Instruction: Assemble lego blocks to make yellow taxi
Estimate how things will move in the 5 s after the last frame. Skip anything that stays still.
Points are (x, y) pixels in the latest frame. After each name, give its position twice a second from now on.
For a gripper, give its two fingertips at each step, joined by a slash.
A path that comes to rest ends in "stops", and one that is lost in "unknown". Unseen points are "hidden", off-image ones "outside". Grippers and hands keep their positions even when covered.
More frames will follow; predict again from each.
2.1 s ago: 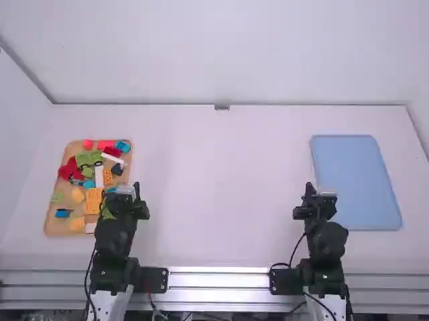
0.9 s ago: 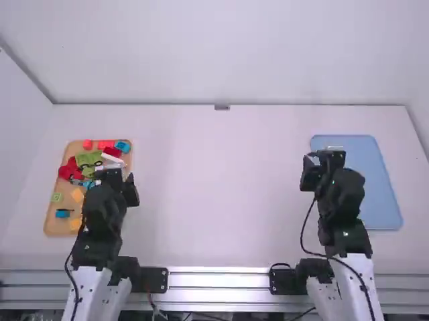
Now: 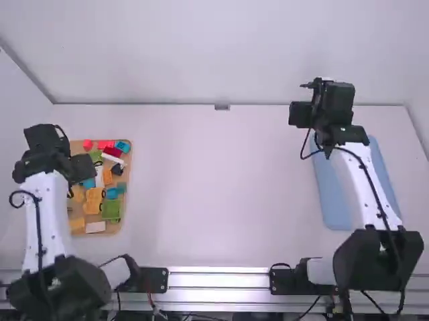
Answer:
yellow lego car base with wheels: (95, 201) (95, 201) (95, 201) (93, 202) (92, 190) (135, 184) (209, 187) (224, 190) stops
robot's left gripper: (57, 179)/(88, 169) (64, 197)/(92, 189) (78, 206)/(102, 201) (84, 209)/(105, 206) (87, 209)/(102, 207) (121, 160)/(135, 166) (209, 176)/(212, 190) (216, 181)/(217, 196) (215, 167)/(217, 192) (154, 120)/(179, 133) (71, 163)/(102, 150)
robot's right gripper: (291, 106)/(318, 106) (276, 96)/(305, 94) (273, 94)/(302, 91) (272, 94)/(301, 91) (270, 94)/(299, 91) (270, 97)/(298, 94) (272, 102)/(301, 99) (270, 108)/(300, 103) (263, 108)/(294, 104) (268, 102)/(300, 99) (266, 103)/(297, 99)

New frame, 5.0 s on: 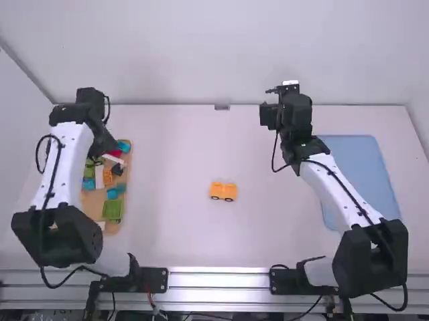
small yellow lego block: hidden (78, 195) (78, 195) (78, 195) hidden hidden (138, 132) (195, 126) (199, 126) (202, 122) hidden
robot's left gripper: (71, 163)/(102, 150) (59, 195)/(85, 176) (62, 206)/(81, 189) (72, 202)/(85, 192) (77, 201)/(86, 195) (77, 194)/(84, 189) (142, 132)/(149, 136) (198, 126)/(201, 133) (202, 128)/(204, 135) (203, 125)/(205, 140) (193, 126)/(205, 140)
robot's right gripper: (266, 103)/(297, 99) (267, 102)/(298, 99) (264, 101)/(296, 97) (261, 101)/(292, 97) (258, 101)/(289, 96) (250, 95)/(280, 89) (218, 118)/(231, 102) (209, 134)/(205, 115) (198, 135)/(195, 122) (197, 131)/(196, 123) (227, 120)/(233, 117)

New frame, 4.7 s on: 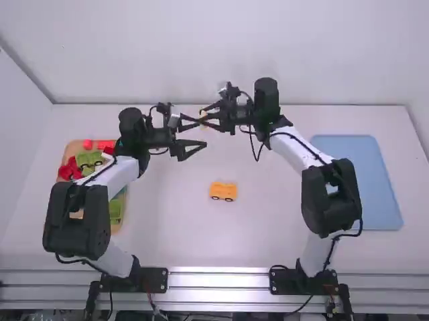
small yellow lego block: (203, 119) hidden (255, 185) (254, 195) stops
robot's left gripper: (201, 122)/(205, 144) (185, 124)/(202, 136) (182, 123)/(200, 134) (182, 123)/(199, 135) (182, 123)/(199, 135) (182, 124)/(199, 136) (182, 124)/(199, 136) (182, 126)/(199, 137) (189, 145)/(201, 162) (211, 161)/(210, 188) (215, 161)/(214, 189)
robot's right gripper: (199, 120)/(200, 114) (236, 139)/(243, 138) (252, 180)/(259, 181) (256, 190)/(260, 196) (256, 189)/(258, 195) (256, 182)/(259, 200) (262, 177)/(269, 198) (275, 130)/(303, 137) (247, 164)/(255, 144) (249, 194)/(244, 169) (257, 203)/(250, 182)

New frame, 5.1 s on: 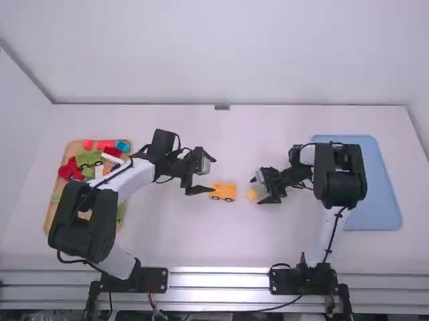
small yellow lego block: (252, 194) (251, 195) (248, 189) (243, 166) (232, 183) (229, 189) (229, 188) (229, 187) (230, 186) (240, 187) (243, 188)
robot's left gripper: (216, 162)/(215, 189) (220, 164)/(218, 191) (219, 173)/(218, 199) (219, 177)/(219, 202) (221, 180)/(220, 205) (223, 182)/(221, 201) (222, 185)/(222, 200) stops
robot's right gripper: (257, 203)/(251, 182) (252, 199)/(250, 192) (250, 192)/(248, 186) (240, 172)/(240, 164) (233, 189)/(234, 182) (229, 193)/(229, 187) (230, 192)/(231, 185) (230, 191)/(231, 185) (233, 190)/(234, 179) (235, 189)/(236, 179) (245, 190)/(246, 178)

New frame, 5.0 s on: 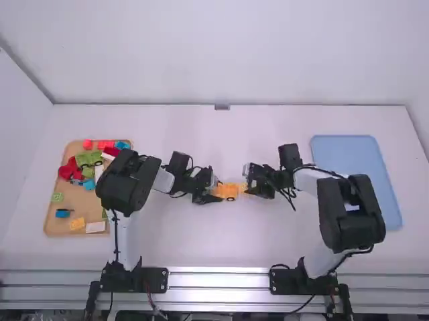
small yellow lego block: (243, 188) (243, 188) (243, 188) (243, 188) (243, 189) (234, 181) (229, 186) stops
robot's right gripper: (245, 190)/(246, 178) (244, 193)/(245, 180) (241, 195)/(241, 182) (242, 191)/(242, 186) (243, 191)/(243, 185) (233, 184)/(233, 178) (229, 189)/(229, 182) (227, 190)/(228, 183) (228, 191)/(229, 180) (230, 181)/(230, 181) (226, 188)/(226, 188)

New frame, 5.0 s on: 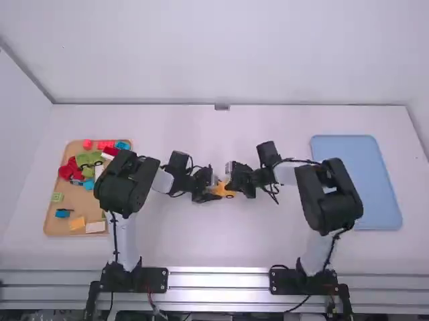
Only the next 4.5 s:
robot's left gripper: (221, 183)/(221, 198) (221, 183)/(221, 197) (221, 183)/(221, 197) (221, 183)/(221, 197) (221, 183)/(221, 198) (205, 181)/(208, 204) (162, 163)/(177, 188) (89, 192)/(117, 176) (77, 182)/(99, 162) (83, 204)/(98, 180)
robot's right gripper: (226, 188)/(226, 188) (227, 187)/(227, 187) (226, 186)/(226, 186) (238, 163)/(238, 163) (237, 176)/(249, 153) (237, 174)/(250, 152) (236, 167)/(250, 145) (235, 160)/(249, 137) (234, 157)/(249, 134) (234, 155)/(249, 131)

